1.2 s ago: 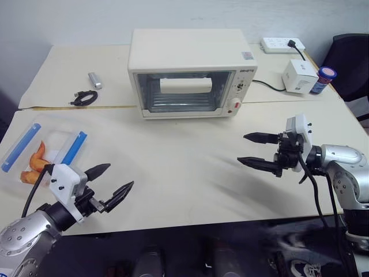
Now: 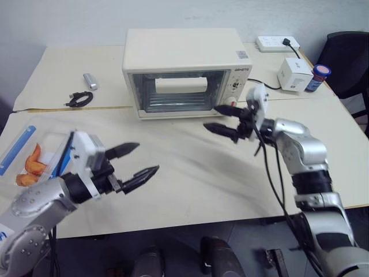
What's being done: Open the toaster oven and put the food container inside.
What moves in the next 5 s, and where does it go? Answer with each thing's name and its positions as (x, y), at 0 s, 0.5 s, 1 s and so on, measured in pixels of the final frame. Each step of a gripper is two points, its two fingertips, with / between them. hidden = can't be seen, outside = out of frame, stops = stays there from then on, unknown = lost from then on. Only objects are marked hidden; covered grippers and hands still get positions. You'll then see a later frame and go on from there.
glass toaster oven door with white handle: (181, 94) (180, 103) (180, 113) (184, 121) (185, 130) (184, 138) stops
clear food container with blue clips: (44, 153) (44, 153) (44, 153) (44, 153) (44, 153) (44, 153) (44, 153) (43, 152) (39, 148) (79, 142) (168, 136)
left gripper: (140, 144)/(159, 166) (129, 121)/(151, 140) (139, 98)/(150, 106) (152, 101)/(154, 104) (155, 125)/(156, 127) (145, 140)/(147, 143) (78, 154)/(80, 157) (24, 166)/(27, 169) (24, 173)/(27, 175) (43, 143)/(45, 147) (136, 124)/(138, 127)
right gripper: (213, 107)/(203, 125) (201, 104)/(194, 126) (195, 117)/(189, 140) (205, 132)/(197, 154) (221, 129)/(216, 154) (229, 111)/(231, 144) (213, 110)/(218, 143) (201, 109)/(208, 142) (209, 107)/(213, 140) (225, 116)/(225, 145) (244, 123)/(237, 150)

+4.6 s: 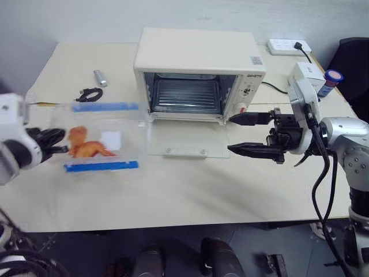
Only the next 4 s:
clear food container with blue clips: (99, 137) (186, 136) (182, 137) (183, 137) (184, 137) (184, 111) (182, 93) (184, 94) (185, 94)
left gripper: (63, 130)/(65, 134) (154, 122)/(156, 125) (155, 107)/(156, 111) (151, 135)/(152, 138) (148, 162)/(148, 164) (159, 129)/(159, 131) (157, 109)/(158, 112) (132, 98)/(142, 121) (123, 98)/(133, 127)
right gripper: (228, 119)/(227, 147) (247, 125)/(239, 151) (255, 128)/(246, 153) (226, 152)/(221, 168) (197, 177)/(195, 184) (198, 137)/(196, 141) (205, 119)/(201, 123) (218, 164)/(216, 167) (215, 153)/(214, 155)

